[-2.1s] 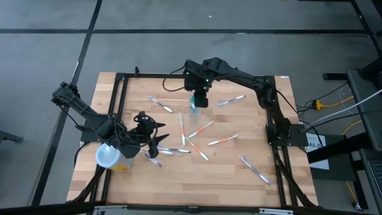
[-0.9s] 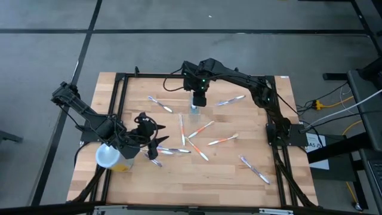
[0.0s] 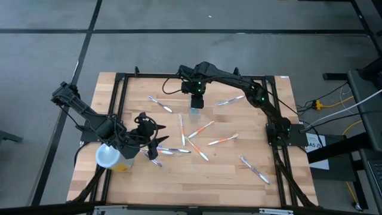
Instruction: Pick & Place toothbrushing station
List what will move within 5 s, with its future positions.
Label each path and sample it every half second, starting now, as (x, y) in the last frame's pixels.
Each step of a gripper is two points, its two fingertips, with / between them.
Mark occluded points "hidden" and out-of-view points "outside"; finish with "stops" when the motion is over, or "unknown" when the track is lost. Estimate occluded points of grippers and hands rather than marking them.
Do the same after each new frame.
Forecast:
robot's left gripper: (166, 127)/(169, 136) (166, 127)/(169, 136) (166, 127)/(169, 136) (166, 128)/(169, 137) (166, 128)/(169, 137) (166, 128)/(169, 137) (166, 128)/(169, 137) (166, 128)/(168, 137) (153, 114)/(154, 123) (145, 105)/(146, 113) (146, 98)/(152, 100)
robot's right gripper: (196, 100)/(196, 97) (194, 99)/(194, 96) (194, 99)/(194, 96) (194, 101)/(194, 98) (194, 102)/(195, 97) (194, 102)/(195, 97) (196, 95)/(197, 90) (196, 88)/(198, 83) (201, 72)/(203, 66) (215, 79)/(216, 72) (239, 79)/(242, 72)

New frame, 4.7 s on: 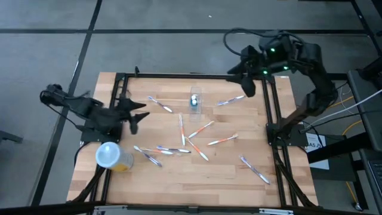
purple and white toothbrush: (161, 104) (161, 104) (161, 104) (161, 104) (161, 104) (161, 104) (161, 106) (166, 106) (176, 94) (186, 78) (193, 76)
robot's left gripper: (147, 105)/(150, 112) (143, 94)/(149, 93) (145, 94)/(153, 93) (145, 98)/(152, 95) (147, 100)/(153, 96) (145, 98)/(151, 94) (149, 99)/(151, 98) (158, 92)/(158, 92) (173, 71)/(173, 71) (184, 67)/(184, 67) (191, 64)/(191, 64)
robot's right gripper: (226, 81)/(227, 74) (244, 78)/(248, 72) (252, 95)/(254, 88) (253, 113)/(255, 105) (259, 124)/(261, 116) (261, 135)/(261, 127) (269, 138)/(268, 129) (274, 136)/(274, 127) (278, 134)/(279, 124) (277, 135)/(277, 126) (274, 134)/(275, 125)

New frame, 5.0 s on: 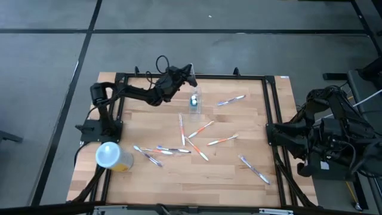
purple and white toothbrush: (193, 76) (198, 83) (195, 84) (192, 84) stops
orange and white toothbrush: (182, 130) (182, 130) (182, 130) (182, 130) (182, 130) (182, 130) (182, 130) (182, 130) (182, 127) (183, 108) (193, 101)
robot's left gripper: (191, 64)/(191, 64) (197, 71)/(197, 71) (196, 73)/(200, 74) (189, 76)/(194, 81) (174, 109)/(180, 110) (175, 114)/(181, 114) (176, 115)/(182, 115) (179, 115)/(183, 115) (182, 111)/(182, 111) (178, 87)/(178, 87) (192, 89)/(193, 89)
robot's right gripper: (274, 134)/(275, 125) (274, 134)/(275, 125) (273, 136)/(274, 128) (270, 145)/(271, 136) (270, 144)/(272, 135) (271, 145)/(272, 135) (270, 148)/(271, 139) (269, 153)/(270, 144) stops

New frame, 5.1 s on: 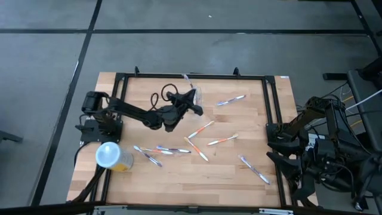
orange and white toothbrush: (196, 100) (197, 102) (198, 103) (198, 104) (200, 105) stops
robot's left gripper: (195, 89)/(195, 89) (194, 89)/(195, 89) (202, 95)/(202, 95) (204, 101)/(206, 103) (203, 102)/(207, 108) (179, 121)/(184, 126) (170, 136)/(176, 137) (178, 142)/(183, 141) (184, 141)/(188, 140) stops
robot's right gripper: (267, 153)/(268, 143) (265, 149)/(266, 140) (262, 148)/(264, 139) (262, 148)/(264, 139) (262, 147)/(264, 139) (258, 152)/(260, 143) (253, 155)/(254, 145) (253, 158)/(254, 148) (253, 161)/(254, 150) stops

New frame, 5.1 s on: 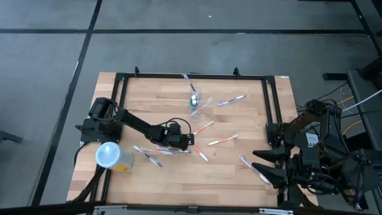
orange and white toothbrush: (196, 149) (196, 148) (197, 149) (197, 149) (197, 149) (196, 150) (193, 151) (192, 135) (191, 109) (197, 107) (197, 107)
robot's left gripper: (185, 140)/(188, 140) (186, 139)/(188, 138) (188, 138)/(188, 138) (185, 131)/(186, 131) (185, 135)/(191, 136) (186, 137)/(191, 137) (188, 136)/(189, 136) (190, 120)/(190, 120) (188, 96)/(189, 96) (193, 103)/(193, 103) (190, 119)/(192, 124)
robot's right gripper: (252, 163)/(253, 152) (252, 162)/(253, 152) (251, 163)/(252, 152) (251, 163)/(252, 153) (247, 168)/(248, 157) (247, 168)/(248, 157) (247, 168)/(248, 157) (246, 166)/(247, 156) (237, 156)/(239, 146) (235, 153)/(238, 144) (236, 153)/(238, 143)

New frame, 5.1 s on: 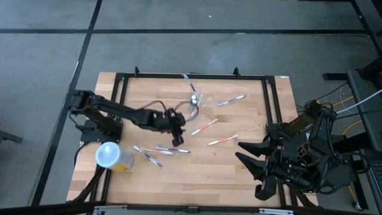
robot's left gripper: (184, 126)/(186, 130) (191, 135)/(192, 139) (193, 132)/(195, 136) (183, 129)/(184, 134) (165, 124)/(167, 129) (162, 126)/(163, 132) (162, 125)/(163, 131) (163, 126)/(164, 132) stops
robot's right gripper: (236, 153)/(238, 143) (234, 156)/(236, 147) (236, 154)/(239, 145) (223, 140)/(228, 134) (221, 125)/(224, 120) (219, 100)/(223, 98) (228, 97)/(233, 97) (222, 102)/(227, 104) (210, 96)/(214, 99) (209, 100)/(214, 98) (221, 93)/(225, 89)

